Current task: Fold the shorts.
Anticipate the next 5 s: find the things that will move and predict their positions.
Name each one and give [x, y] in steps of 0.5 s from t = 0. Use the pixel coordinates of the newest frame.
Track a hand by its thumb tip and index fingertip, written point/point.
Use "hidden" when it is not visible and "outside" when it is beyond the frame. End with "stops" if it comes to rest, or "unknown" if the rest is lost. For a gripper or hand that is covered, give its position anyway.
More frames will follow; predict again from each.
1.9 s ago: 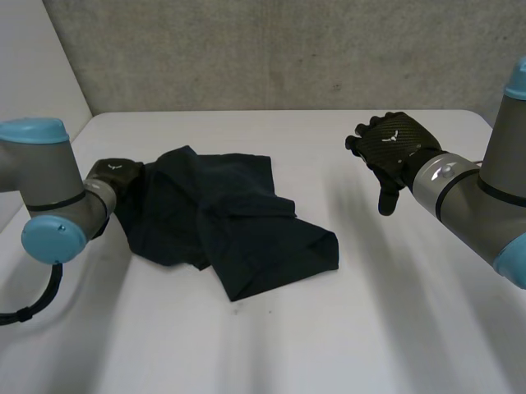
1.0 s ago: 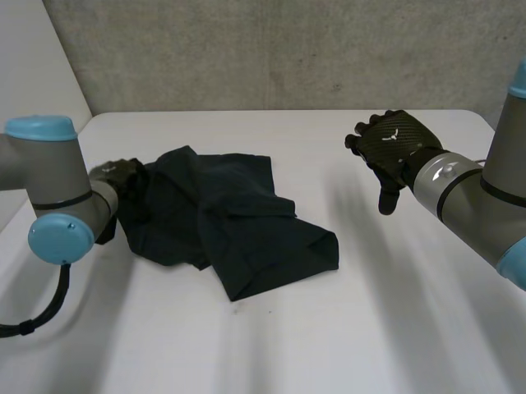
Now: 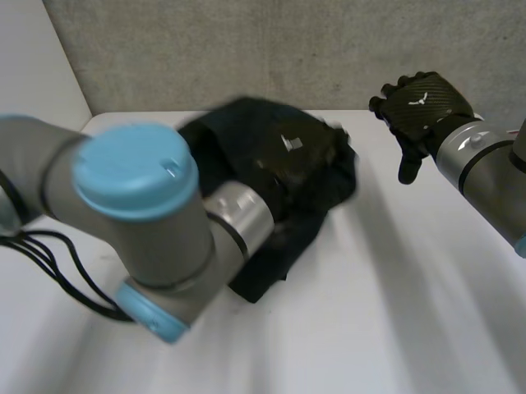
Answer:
dark shorts: [265, 189] [286, 231] [294, 248] [296, 247] [303, 240] [316, 223] [341, 215] [353, 203] [319, 190] [291, 227] [288, 239]
left robot hand: [333, 182]/[347, 146] [235, 176]/[244, 126] [180, 217]/[185, 169] [193, 266]/[199, 221] [219, 280]/[231, 232] [232, 263]/[246, 214] [259, 270]/[269, 228] [263, 239]/[270, 206] [205, 161]/[211, 135] [181, 186]/[185, 136] [162, 226]/[166, 177]
right robot hand: [405, 181]/[372, 109] [365, 202]/[336, 128] [316, 268]/[291, 216] [304, 311]/[284, 282] [341, 290]/[325, 264] [405, 226]/[392, 199] [446, 207]/[434, 180] [470, 194]/[459, 168] [445, 191]/[435, 162] [414, 215]/[383, 151] [381, 208]/[342, 151]

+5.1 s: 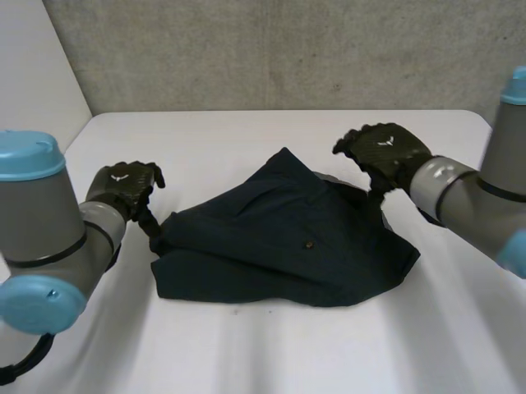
dark shorts: [288, 240] [279, 228] [270, 216] [261, 145] [262, 98] [275, 218] [275, 218] [275, 218] [273, 217] [276, 190] [281, 158]
left robot hand: [157, 234]/[162, 186] [169, 203]/[176, 164] [182, 173]/[190, 141] [169, 93]/[176, 76] [154, 80]/[153, 60] [190, 279]/[178, 210] [159, 293]/[178, 230] [171, 299]/[184, 264] [171, 281]/[183, 248] [172, 207]/[182, 177] [174, 119]/[182, 92]
right robot hand: [374, 205]/[334, 152] [345, 191]/[315, 148] [315, 177]/[295, 145] [323, 101]/[311, 86] [365, 77]/[350, 56] [375, 271]/[347, 195] [376, 291]/[352, 231] [376, 272]/[358, 236] [376, 274]/[359, 238] [381, 213]/[365, 179] [387, 135]/[373, 105]

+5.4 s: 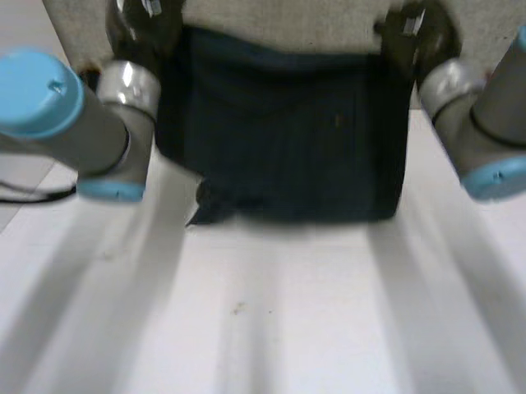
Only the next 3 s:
dark shorts: [284, 131] [265, 108] [278, 218] [293, 265] [312, 207] [306, 215] [306, 215]
left robot hand: [175, 49]/[182, 25] [173, 72]/[179, 45] [178, 291]/[192, 261] [182, 300]/[198, 264] [229, 158]/[235, 138] [231, 130]/[236, 77] [219, 241]/[224, 172]
right robot hand: [391, 72]/[380, 45] [380, 89]/[367, 61] [388, 268]/[363, 236] [427, 298]/[394, 261] [378, 171]/[367, 148] [404, 177]/[385, 113] [400, 244]/[389, 202]

